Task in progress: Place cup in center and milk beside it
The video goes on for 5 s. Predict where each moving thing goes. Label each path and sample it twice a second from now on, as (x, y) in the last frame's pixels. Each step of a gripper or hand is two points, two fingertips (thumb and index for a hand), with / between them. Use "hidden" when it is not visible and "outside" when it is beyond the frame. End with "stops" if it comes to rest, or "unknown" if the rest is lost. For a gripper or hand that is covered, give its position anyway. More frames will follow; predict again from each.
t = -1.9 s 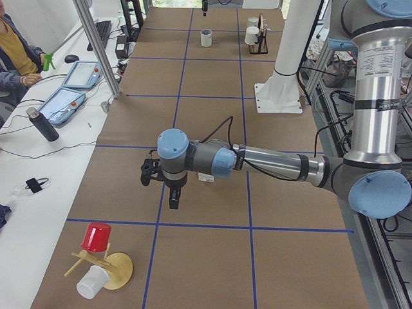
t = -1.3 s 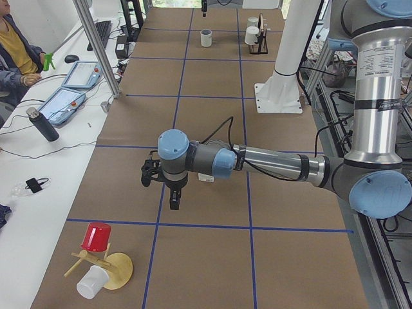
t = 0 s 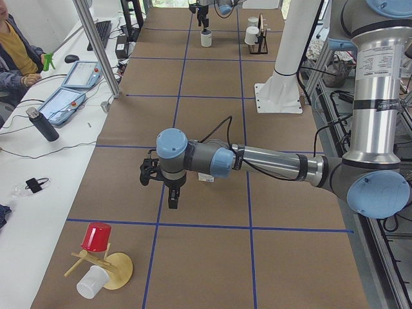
white mug: (206, 38) (205, 38) (203, 41) (201, 50) (200, 65) (198, 81) (198, 88) stops
hand on the left: (37, 75)/(41, 78) (37, 75)/(41, 78) (37, 75)/(41, 78) (37, 75)/(41, 78) (37, 75)/(41, 78) (37, 75)/(41, 78) (37, 72)/(41, 76) (38, 68)/(41, 72) (38, 64)/(41, 68) (37, 61)/(41, 65) (36, 59)/(40, 64)
robot's left gripper: (174, 205)/(177, 183) (174, 204)/(177, 182) (174, 204)/(177, 182) (174, 204)/(177, 182) (174, 204)/(177, 182) (174, 204)/(177, 182) (174, 203)/(177, 182) (174, 203)/(177, 182) (172, 201)/(175, 179) (169, 178)/(164, 159) (180, 157)/(166, 143)
robot's right gripper: (205, 33)/(201, 29) (204, 35)/(202, 33) (201, 34)/(200, 34) (197, 51)/(197, 50) (195, 67)/(195, 67) (195, 79)/(195, 78) (196, 84)/(196, 83) (197, 86)/(197, 84) (200, 80)/(197, 73) (198, 61)/(196, 54) (197, 54)/(197, 47)

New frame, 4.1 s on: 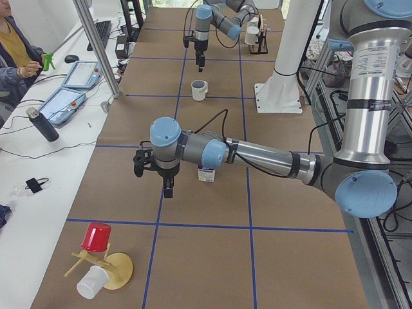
blue and white milk carton: (207, 164) (207, 164) (207, 164) (207, 164) (207, 164) (207, 164) (207, 164) (207, 164) (207, 164) (206, 162) (204, 153)
robot's left gripper: (170, 196)/(171, 175) (171, 170)/(163, 152) (184, 153)/(168, 140) (191, 149)/(174, 138) (199, 156)/(183, 143) (204, 170)/(188, 157) (208, 167)/(190, 157) (211, 165)/(193, 157) (214, 164)/(196, 156) (215, 162)/(200, 156) (213, 156)/(199, 150)
robot's right gripper: (200, 74)/(198, 67) (198, 57)/(196, 51) (197, 54)/(197, 47) stops

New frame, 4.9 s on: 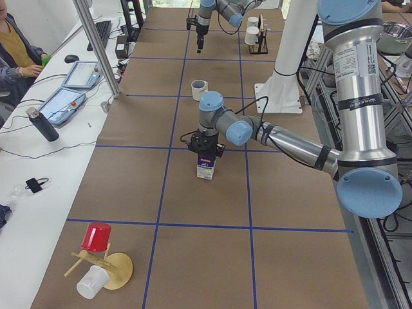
blue and white milk carton: (206, 161) (198, 135) (191, 108) (191, 101) (191, 94) (192, 92) (193, 93) stops
robot's left gripper: (214, 159)/(200, 154) (204, 134)/(191, 128) (197, 101)/(185, 98) (197, 88)/(185, 85) (196, 86)/(185, 84) (198, 87)/(187, 84) (199, 88)/(188, 85) (199, 89)/(188, 86) (201, 87)/(187, 83) (202, 85)/(187, 80) (189, 96)/(174, 88)
robot's right gripper: (199, 54)/(198, 47) (199, 54)/(199, 46) (200, 46)/(199, 38) (200, 30)/(199, 23) (202, 26)/(200, 19) (202, 26)/(201, 19) (202, 26)/(201, 19) (202, 26)/(201, 19) (202, 26)/(200, 19) (201, 25)/(200, 18) (199, 23)/(199, 16)

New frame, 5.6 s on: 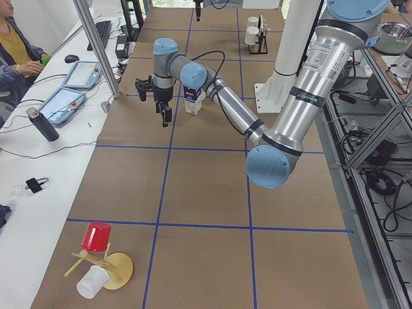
hand on the left: (39, 62)/(44, 66) (53, 58)/(59, 62) (66, 55)/(75, 58) (70, 54)/(79, 57) (70, 54)/(79, 57) (70, 54)/(79, 57) (60, 45)/(68, 47) (43, 29)/(50, 30) (25, 14)/(32, 13) (16, 9)/(21, 9) (11, 10)/(16, 10)
hand on the right: (44, 55)/(47, 59) (53, 56)/(58, 56) (62, 56)/(70, 54) (64, 56)/(73, 53) (64, 56)/(73, 53) (64, 56)/(73, 53) outside outside outside outside outside
robot's left gripper: (165, 127)/(159, 114) (158, 156)/(161, 139) (165, 189)/(174, 168) (178, 207)/(186, 185) (179, 220)/(186, 198) (178, 227)/(185, 203) (175, 216)/(179, 193) (175, 212)/(179, 189) (175, 213)/(179, 190) (170, 209)/(176, 187) (175, 211)/(181, 189)
robot's right gripper: (199, 23)/(198, 16) (198, 22)/(197, 16) (199, 21)/(197, 15) (198, 16)/(197, 10) (199, 15)/(199, 9) (201, 15)/(201, 10) (202, 15)/(202, 9) (204, 15)/(204, 10) stops

